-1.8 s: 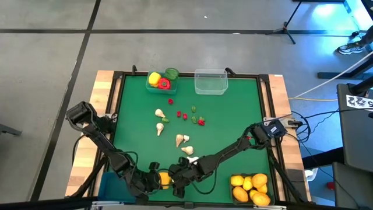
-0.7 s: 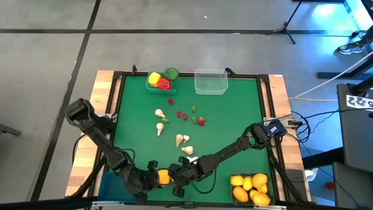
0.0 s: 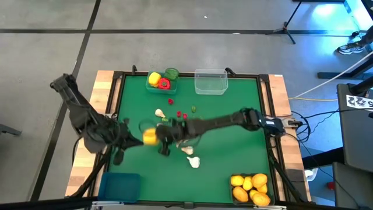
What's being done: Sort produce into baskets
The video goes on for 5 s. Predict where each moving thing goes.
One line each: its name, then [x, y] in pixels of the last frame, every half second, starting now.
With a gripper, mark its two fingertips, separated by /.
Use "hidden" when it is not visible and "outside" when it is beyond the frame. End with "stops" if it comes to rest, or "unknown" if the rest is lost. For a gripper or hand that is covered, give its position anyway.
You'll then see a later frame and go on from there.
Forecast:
yellow bell pepper: [151, 136] [154, 79] [153, 79] [153, 80] [154, 80] [150, 82] stops
robot's left gripper: [143, 144]/[143, 144] [134, 119]/[134, 119] [130, 105]/[130, 105] [129, 101]/[129, 101] [129, 99]/[129, 99] [129, 99]/[129, 99] [129, 101]/[129, 101] [129, 102]/[129, 102] [132, 107]/[133, 110] [133, 105]/[136, 108] [138, 103]/[140, 106]
robot's right gripper: [160, 138]/[160, 138] [161, 85]/[161, 85] [160, 81]/[160, 81] [161, 82]/[161, 82] [162, 81]/[162, 81] [160, 82]/[162, 80] [159, 81]/[161, 79] [181, 85]/[182, 82] [211, 106]/[213, 97] [204, 115]/[207, 107] [199, 117]/[203, 110]

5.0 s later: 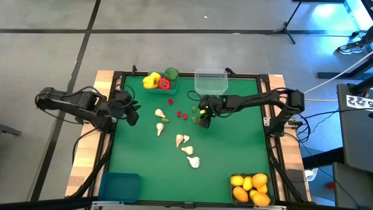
small green chili pepper: hidden hidden hidden hidden [176, 120] [144, 148] [131, 163] [130, 169] [133, 169] [142, 159] [147, 157]
small red chili pepper: [201, 122] [196, 125] [185, 132] stops
robot's left gripper: [138, 103]/[140, 106] [140, 104]/[143, 108] [140, 104]/[143, 107] [140, 104]/[143, 107] [140, 104]/[142, 108] [135, 107]/[138, 112] [132, 106]/[134, 110] [132, 108]/[134, 112] [129, 140]/[129, 141] [138, 153]/[136, 158] [144, 146]/[140, 157]
robot's right gripper: [199, 117]/[203, 110] [201, 121]/[205, 114] [203, 119]/[205, 115] [200, 117]/[200, 117] [177, 120]/[177, 120] [144, 151]/[144, 151] [135, 172]/[135, 172] [133, 176]/[133, 176] [133, 167]/[133, 167] [142, 154]/[142, 154] [148, 157]/[148, 157]

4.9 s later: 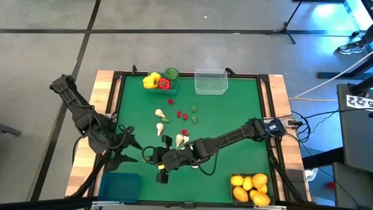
small green chili pepper: [147, 158] [143, 153] [142, 152] [142, 152] hidden hidden hidden hidden hidden hidden [107, 187]
robot's left gripper: [143, 150]/[138, 161] [145, 148]/[142, 160] [145, 150]/[143, 157] [145, 152]/[144, 156] [142, 153]/[141, 157] [117, 180]/[115, 184] [120, 180]/[117, 184] [117, 183]/[115, 187] [123, 181]/[121, 184] [127, 170]/[122, 180] [134, 162]/[129, 175]
robot's right gripper: [148, 158]/[148, 158] [144, 151]/[144, 151] [144, 153]/[144, 153] [144, 153]/[144, 153] [149, 157]/[150, 151] [153, 162]/[155, 154] [158, 162]/[159, 155] [162, 158]/[163, 152] [163, 154]/[164, 147] [171, 141]/[172, 135] [184, 133]/[187, 124]

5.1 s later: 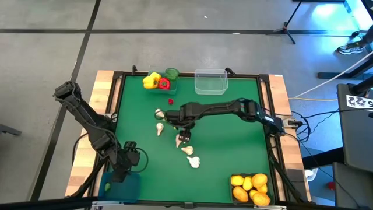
robot's left gripper: [135, 161]/[130, 174] [137, 155]/[134, 168] [142, 147]/[140, 160] [151, 138]/[150, 149] [156, 135]/[156, 145] [160, 129]/[159, 138] [161, 120]/[159, 130] [166, 116]/[164, 125] [169, 118]/[167, 126] [170, 116]/[168, 124] [170, 113]/[169, 121]
robot's right gripper: [185, 134]/[188, 124] [184, 134]/[186, 125] [185, 136]/[186, 130] [186, 136]/[187, 131] [186, 133]/[186, 131] [174, 125]/[174, 123] [172, 119]/[172, 117] [171, 124]/[171, 121] [170, 121]/[170, 119] stops

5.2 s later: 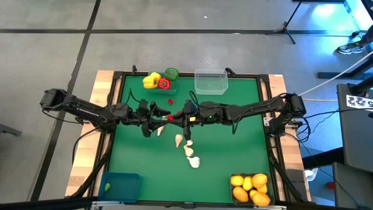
small red chili pepper: [170, 117] [169, 117] [169, 117] [169, 117] [169, 118] [168, 123] [155, 142] [142, 161] [124, 178] [117, 186] [113, 192]
robot's left gripper: [171, 113]/[169, 122] [171, 113]/[170, 121] [171, 115]/[170, 121] [171, 116]/[170, 119] [171, 117]/[170, 119] [171, 117]/[171, 119] [170, 126]/[169, 128] [146, 158]/[144, 159] [123, 178]/[121, 180] [119, 181]/[117, 184] [129, 174]/[127, 179]
robot's right gripper: [168, 121]/[169, 118] [167, 122]/[168, 120] [167, 121]/[168, 119] [167, 121]/[168, 119] [168, 121]/[168, 119] [169, 124]/[170, 119] [172, 130]/[174, 122] [177, 138]/[178, 131] [177, 138]/[179, 130] [177, 138]/[179, 130] [180, 131]/[183, 123]

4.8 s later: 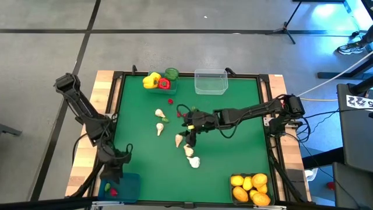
small red chili pepper: [185, 116] [185, 116] [185, 116] hidden hidden [181, 114] [174, 113] [170, 111] [167, 105] [167, 101] [167, 101]
robot's left gripper: [121, 178]/[119, 184] [143, 160]/[141, 166] [156, 139]/[156, 144] [158, 134]/[158, 139] [159, 132]/[159, 137] [163, 120]/[164, 125] [165, 108]/[166, 116] [165, 101]/[165, 108] [162, 94]/[161, 99] [161, 93]/[159, 98] [161, 92]/[159, 95]
robot's right gripper: [179, 134]/[182, 126] [184, 121]/[188, 114] [182, 118]/[187, 112] [183, 120]/[188, 115] [184, 120]/[185, 119] [179, 117]/[180, 116] [174, 116]/[175, 115] [170, 114]/[170, 112] [166, 107]/[167, 106] [166, 104]/[166, 102] [166, 104]/[167, 103]

